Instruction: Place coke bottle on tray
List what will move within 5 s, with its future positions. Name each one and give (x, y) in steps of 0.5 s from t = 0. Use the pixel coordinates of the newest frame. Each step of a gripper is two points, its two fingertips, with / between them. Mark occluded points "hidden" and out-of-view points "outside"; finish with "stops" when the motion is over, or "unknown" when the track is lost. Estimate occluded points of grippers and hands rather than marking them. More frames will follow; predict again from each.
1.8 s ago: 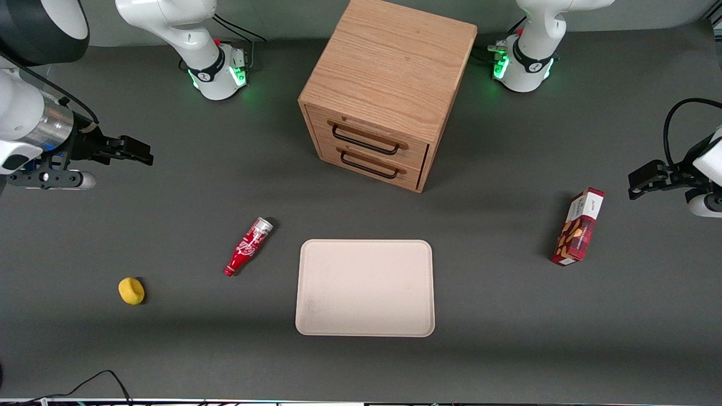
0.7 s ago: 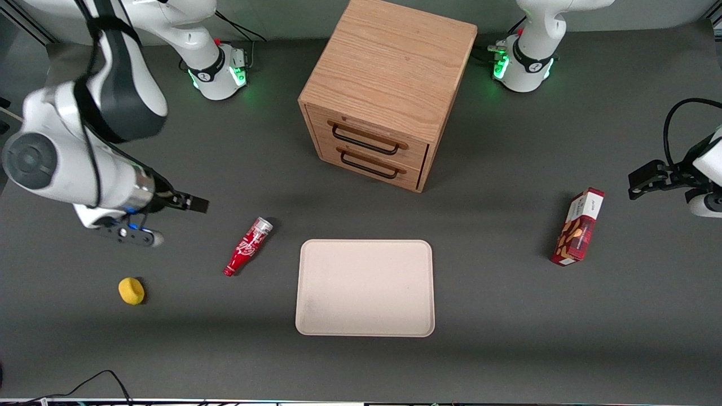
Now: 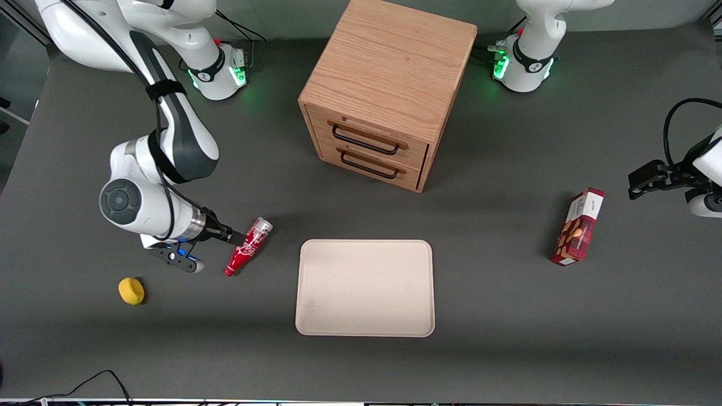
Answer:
red coke bottle: (248, 246) (248, 246) (248, 246) (248, 246) (248, 246) (248, 246) (248, 246) (232, 239) (187, 221) (169, 221) (218, 251)
gripper: (214, 226)/(242, 240) (224, 229)/(250, 243) (236, 232)/(259, 248) (239, 232)/(263, 248) (241, 233)/(264, 248) (243, 235)/(262, 247) (247, 237)/(260, 245) (242, 236)/(256, 245) (193, 213)/(211, 222) (162, 204)/(181, 213) (209, 236)/(229, 243)

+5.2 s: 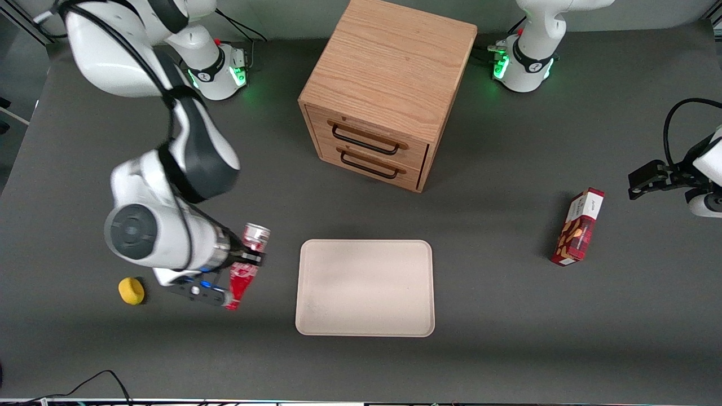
red coke bottle: (247, 266) (283, 280) (313, 291) (314, 295) (315, 295) (317, 295) stops
gripper: (243, 254)/(262, 259) (286, 278)/(305, 279) (305, 283)/(323, 283) (306, 289)/(323, 288) (305, 289)/(323, 287) (297, 289)/(328, 286) (297, 289)/(328, 286) (296, 285)/(327, 283) (292, 278)/(324, 275) (256, 256)/(291, 255) (167, 207)/(205, 204)

